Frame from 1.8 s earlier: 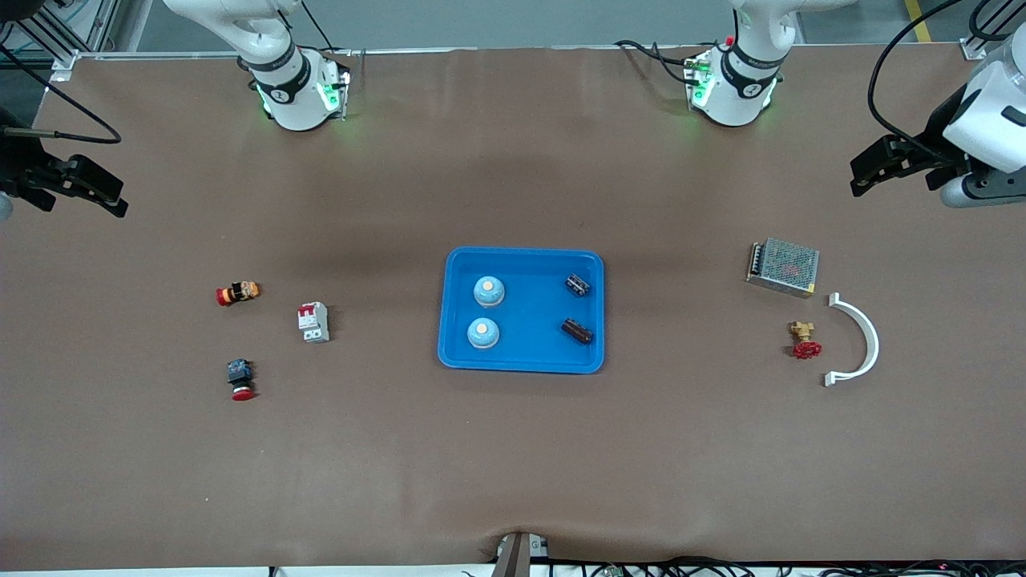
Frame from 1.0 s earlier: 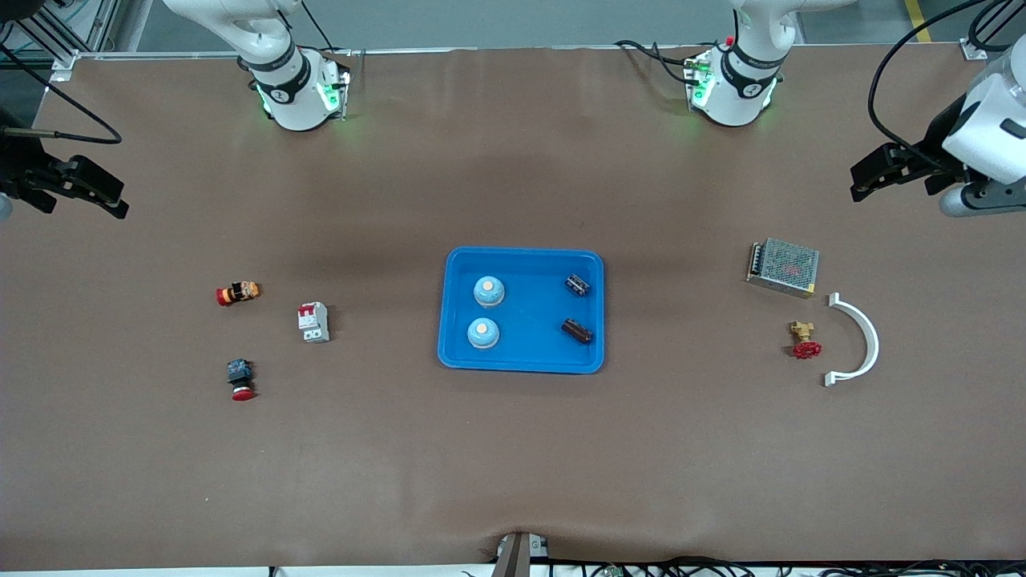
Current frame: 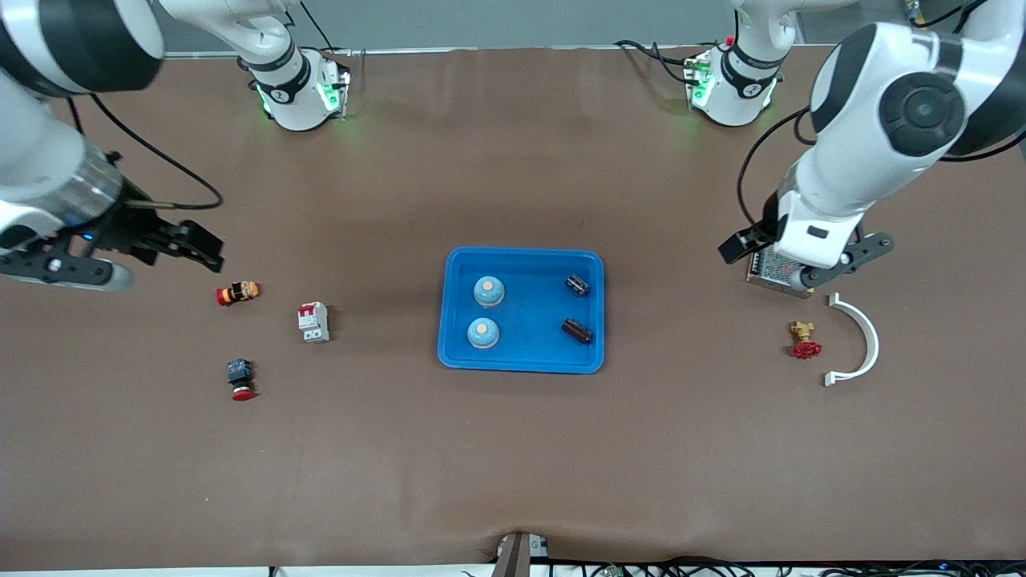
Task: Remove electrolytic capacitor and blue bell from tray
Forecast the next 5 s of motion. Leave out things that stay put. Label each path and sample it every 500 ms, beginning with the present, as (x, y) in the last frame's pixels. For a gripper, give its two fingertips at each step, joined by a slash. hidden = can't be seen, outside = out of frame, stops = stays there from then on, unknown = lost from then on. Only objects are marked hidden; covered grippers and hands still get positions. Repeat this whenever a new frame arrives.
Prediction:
robot's left gripper: (730, 258)/(779, 234) (676, 277)/(716, 248) (639, 283)/(669, 252) (607, 292)/(628, 263) (582, 297)/(598, 270) (572, 293)/(586, 269) (571, 291)/(581, 273) (570, 295)/(576, 283) (581, 304)/(587, 291) (646, 309)/(654, 296) (716, 313)/(727, 301)
robot's right gripper: (158, 260)/(219, 266) (246, 277)/(299, 289) (323, 281)/(375, 294) (373, 285)/(423, 297) (412, 289)/(460, 298) (436, 287)/(483, 293) (460, 290)/(505, 293) stops

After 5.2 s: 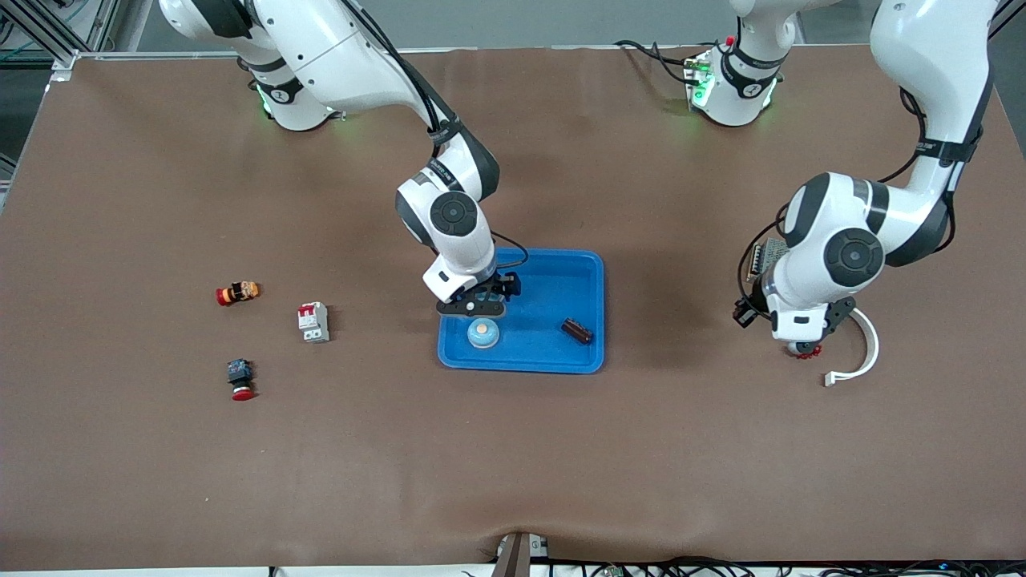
blue bell: hidden hidden hidden hidden hidden hidden (447, 294) (380, 295) (281, 315) (218, 325) (186, 332)
robot's left gripper: (741, 310)/(752, 299) (761, 321)/(772, 311) (757, 324)/(768, 315) (757, 325)/(768, 316) (753, 329)/(773, 313) (756, 341)/(787, 315) (754, 345)/(787, 319) (745, 350)/(779, 323) (719, 353)/(750, 322) (688, 356)/(716, 321) (657, 363)/(681, 326)
robot's right gripper: (466, 296)/(506, 297) (468, 298)/(508, 298) (468, 298)/(508, 299) (472, 299)/(505, 300) (474, 301)/(501, 301) (466, 299)/(494, 301) (431, 295)/(462, 298) (369, 302)/(403, 304) (260, 335)/(295, 331) (201, 345)/(236, 337) (173, 350)/(209, 341)

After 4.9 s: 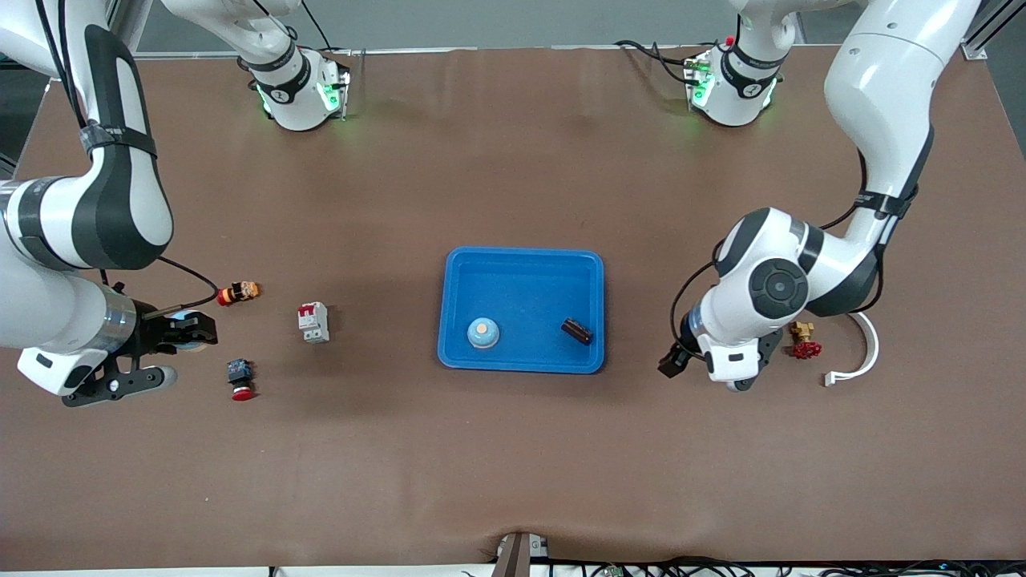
blue bell: (189, 330) (176, 340) (182, 341) (184, 341) (184, 341) (184, 341) (184, 341) (184, 341) (186, 342) (195, 346) (205, 346)
robot's left gripper: (666, 362)/(691, 325) (631, 362)/(653, 324) (613, 364)/(632, 324) (588, 362)/(605, 322) (574, 353)/(591, 314) (573, 353)/(590, 314) (568, 349)/(585, 311) (565, 342)/(581, 309) (564, 338)/(579, 309) (569, 332)/(576, 320) (570, 340)/(576, 328)
robot's right gripper: (177, 348)/(213, 339) (163, 359)/(198, 350) (172, 359)/(206, 350) (173, 359)/(206, 350) (173, 359)/(207, 350) (173, 360)/(207, 350) (174, 360)/(208, 351) (174, 360)/(208, 351) (174, 360)/(208, 351) (183, 362)/(216, 353) (198, 361)/(229, 352)

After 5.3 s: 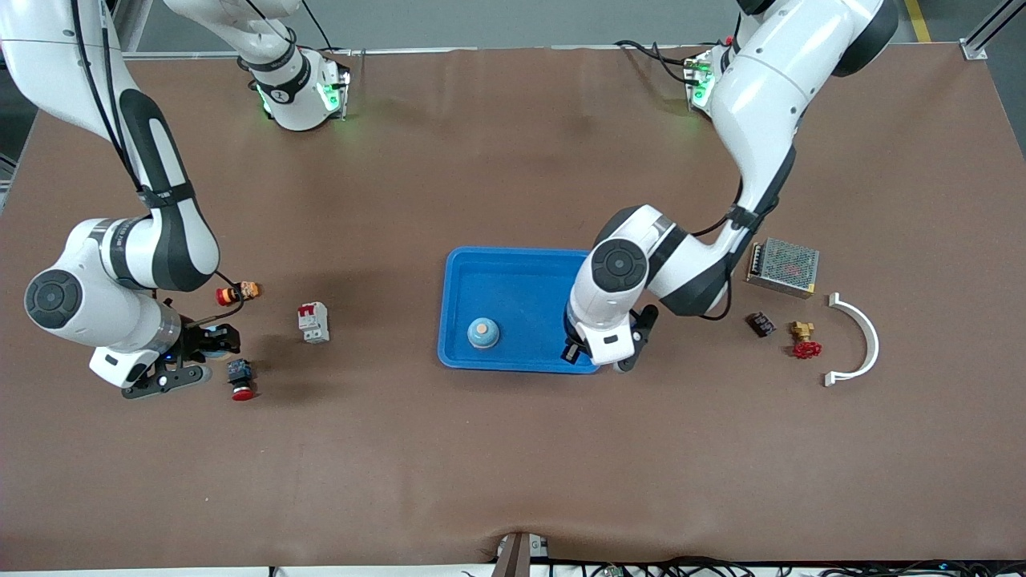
blue bell: (213, 343) (180, 351) (183, 372) stops
robot's left gripper: (575, 347)/(581, 335) (615, 349)/(623, 336) (676, 343)/(686, 332) (764, 333)/(776, 323) (808, 324)/(821, 317) (835, 329)/(849, 324) (835, 333)/(849, 329) (831, 334)/(845, 330) (834, 333)/(848, 330) (832, 335)/(852, 330) (828, 343)/(872, 334)
robot's right gripper: (204, 357)/(235, 349) (169, 368)/(200, 356) (172, 387)/(202, 376) (170, 391)/(199, 379) (166, 393)/(200, 379) (165, 400)/(208, 385) (178, 390)/(223, 383) (246, 369)/(291, 377) (339, 341)/(382, 360) (395, 330)/(436, 350) (430, 315)/(472, 332)

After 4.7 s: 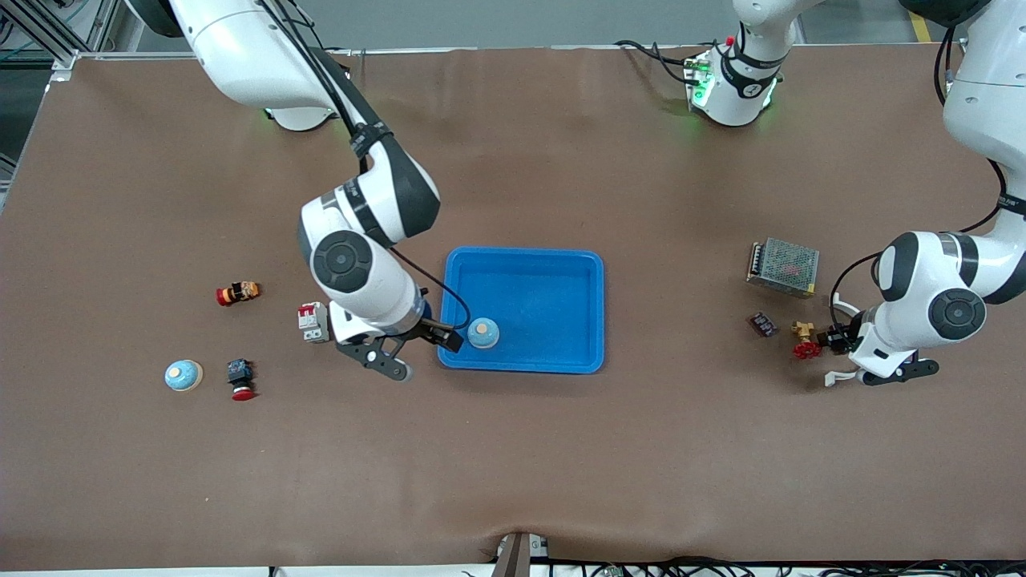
blue bell: (483, 332) (483, 332) (483, 332) (483, 332) (483, 332) (483, 332) (483, 332) (483, 332) (483, 332) (481, 331) (443, 335)
robot's left gripper: (828, 336)/(859, 329) (828, 346)/(874, 336) (830, 340)/(878, 329) (840, 327)/(891, 313) (854, 299)/(909, 283) (878, 276)/(937, 257) (893, 254)/(957, 237) (895, 239)/(963, 221) (904, 227)/(975, 211) (892, 220)/(960, 206) (891, 209)/(960, 196)
robot's right gripper: (410, 324)/(452, 344) (438, 312)/(480, 329) (455, 315)/(495, 331) (458, 313)/(499, 327) (461, 318)/(500, 331) (463, 323)/(501, 336) (465, 325)/(503, 338) (466, 327)/(503, 338) (472, 329)/(499, 338) (471, 327)/(499, 336) (436, 324)/(466, 334)

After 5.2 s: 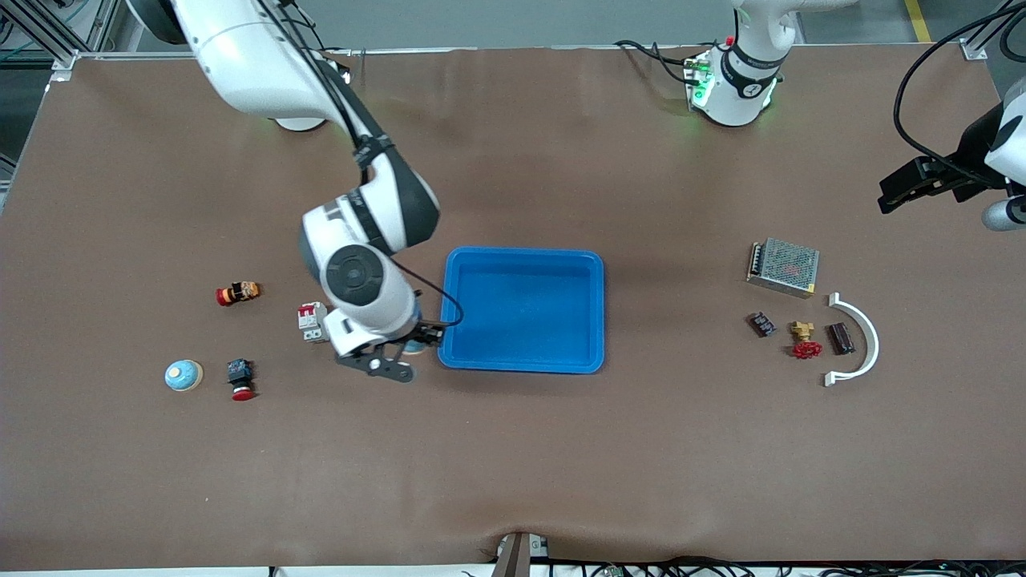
blue bell: (415, 338) (333, 346) (266, 349) (243, 339) (255, 328) (254, 326) (249, 328) (253, 334) (260, 335) stops
robot's right gripper: (397, 332)/(429, 340) (307, 343)/(342, 344) (246, 348)/(281, 344) (231, 340)/(265, 334) (242, 327)/(272, 322) (241, 324)/(271, 319) (234, 329)/(264, 324) (240, 334)/(270, 329) (246, 336)/(275, 330) stops

